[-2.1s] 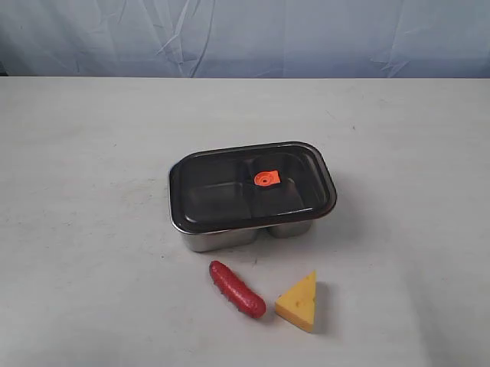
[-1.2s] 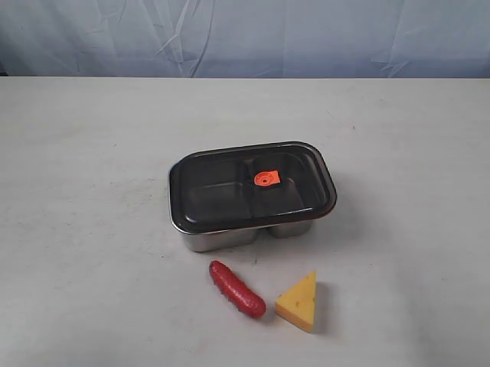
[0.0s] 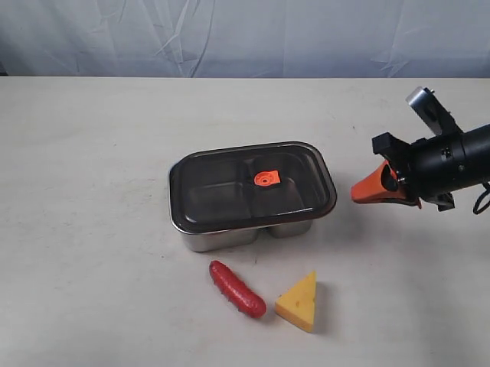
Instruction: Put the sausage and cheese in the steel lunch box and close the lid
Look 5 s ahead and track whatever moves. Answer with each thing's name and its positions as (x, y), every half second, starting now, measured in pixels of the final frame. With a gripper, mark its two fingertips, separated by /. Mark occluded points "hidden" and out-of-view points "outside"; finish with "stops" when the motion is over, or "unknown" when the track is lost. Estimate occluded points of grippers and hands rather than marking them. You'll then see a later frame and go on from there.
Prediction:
dark translucent lid with orange valve: (253, 187) (253, 187) (253, 187) (253, 187) (253, 187) (253, 187) (253, 187) (250, 186) (251, 164) (353, 135) (436, 129)
robot's right gripper: (352, 195)/(352, 195) (335, 179)/(361, 202) (325, 182)/(343, 197) (323, 179)/(340, 195) (323, 180)/(339, 194) (321, 187)/(336, 201) (319, 187)/(334, 202) (322, 192)/(326, 196) (322, 150)/(325, 153) (341, 93)/(343, 94) outside

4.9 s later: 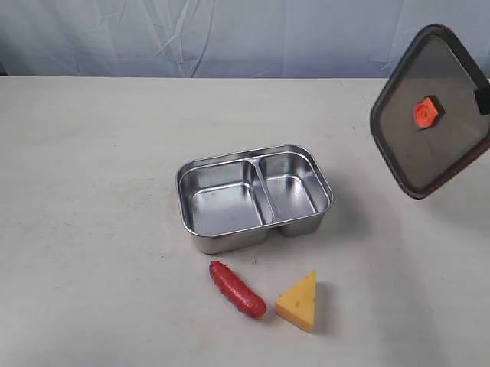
dark translucent lid with orange valve: (434, 112) (442, 189) (439, 220) (423, 232) stops
yellow cheese wedge: (299, 303) (299, 303) (299, 303) (299, 303) (301, 304) (304, 307) (308, 310) (318, 300) (304, 175) (294, 187) (289, 192)
robot's right gripper: (484, 99)/(488, 98) (481, 186)/(484, 181) (414, 248)/(415, 248) (380, 300)/(410, 284) (302, 285)/(339, 276) (277, 276)/(324, 281) (289, 293)/(314, 297) (297, 285)/(323, 286) (284, 165)/(305, 159) (272, 174)/(296, 165) (330, 143)/(331, 143)

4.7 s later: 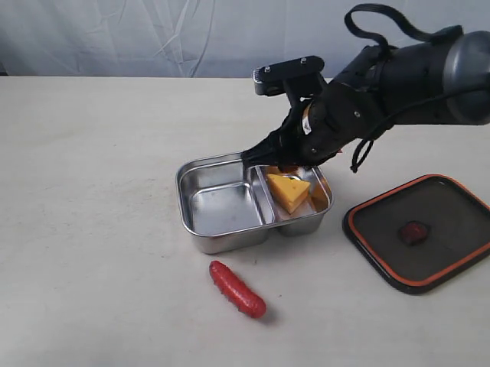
yellow cheese wedge: (289, 192) (289, 192) (288, 195) (288, 199) (287, 202) hidden hidden (287, 203) stops
red sausage: (237, 290) (237, 290) (237, 290) (237, 290) (237, 290) (237, 290) (239, 288) (202, 204) (206, 196) (218, 202) (228, 208)
robot's right gripper: (274, 164)/(298, 156) (341, 168)/(342, 168) (330, 202)/(330, 202) (329, 221)/(329, 221) (272, 218)/(272, 218) (215, 302)/(251, 275) (227, 309)/(254, 287) (193, 256)/(215, 239) (201, 221)/(221, 207) (206, 207)/(233, 189) (384, 235)/(410, 222)

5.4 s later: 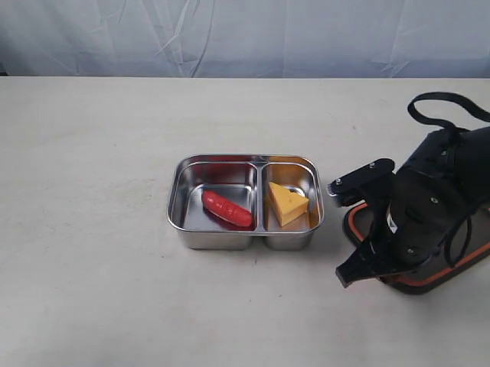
dark translucent lid with orange valve: (423, 232) (426, 232) (443, 233) (452, 196) (432, 137) (412, 153) (384, 150) (373, 164) (374, 156) (381, 132) (358, 133)
robot's left gripper: outside outside outside outside outside outside outside outside outside (78, 132)/(99, 167) (153, 187)/(163, 230)
robot's right gripper: (378, 277)/(400, 263) (381, 281)/(404, 269) (389, 273)/(399, 269) (388, 224)/(399, 222) (375, 169)/(385, 168) (372, 201)/(380, 197) (352, 186)/(358, 183) (338, 200)/(344, 199) (340, 190)/(345, 190) (349, 151)/(354, 155) (343, 115)/(346, 123)

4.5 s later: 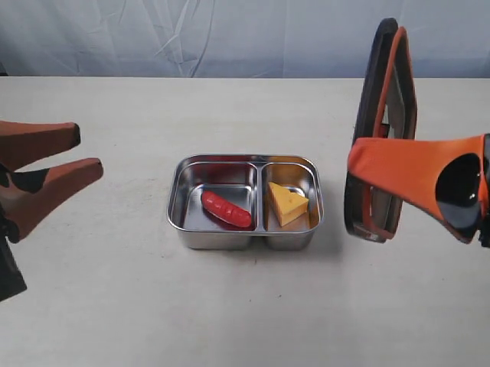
dark translucent lid with orange valve: (381, 132) (358, 133) (335, 134) (332, 129) (335, 122) (338, 117) (338, 109) (330, 90) (342, 94) (364, 96) (352, 104)
robot's left gripper: (78, 132)/(99, 167) (153, 187)/(163, 230) (154, 154)/(168, 180) (174, 242)/(167, 269) (223, 220)/(211, 238) (265, 238)/(259, 246) (288, 233)/(276, 246) (280, 180)/(297, 194) (284, 188)/(321, 212) (298, 158)/(338, 181) (325, 147)/(367, 172)
robot's right gripper: (349, 151)/(354, 155) (343, 115)/(346, 123) (299, 137)/(304, 144) (297, 140)/(302, 145) (296, 141)/(301, 146) (308, 100)/(313, 108) (313, 94)/(317, 104) (294, 110)/(299, 115) (301, 103)/(306, 109) (310, 94)/(316, 101) (315, 94)/(316, 95)

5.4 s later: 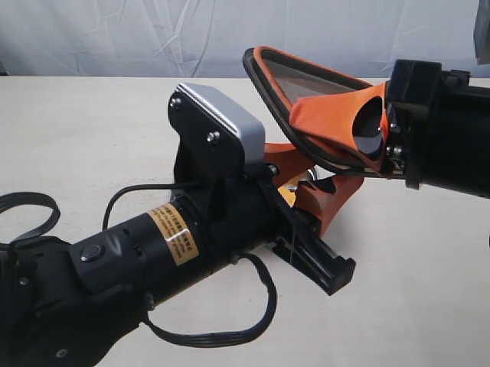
dark translucent lid with orange valve: (325, 113) (323, 112) (310, 115) (316, 108) (338, 84) (347, 72) (346, 71) (351, 66) (361, 42) (339, 35) (318, 40)
robot's left gripper: (330, 155)/(372, 183) (330, 155)/(371, 184) (338, 167)/(379, 197) (342, 161)/(384, 188) (353, 164)/(372, 175) (356, 158)/(366, 164) (357, 160)/(368, 167) (337, 159)/(347, 166) (314, 139)/(320, 142) (289, 118)/(295, 121) (236, 114)/(242, 119)
robot's right gripper: (290, 116)/(291, 118) (288, 117)/(289, 119) (284, 120)/(285, 121) (283, 121)/(285, 122) (286, 118)/(287, 118) (288, 112)/(289, 113) (287, 118)/(288, 118) (289, 119)/(290, 119) (292, 133)/(292, 133) (300, 143)/(300, 143) (336, 175)/(336, 175)

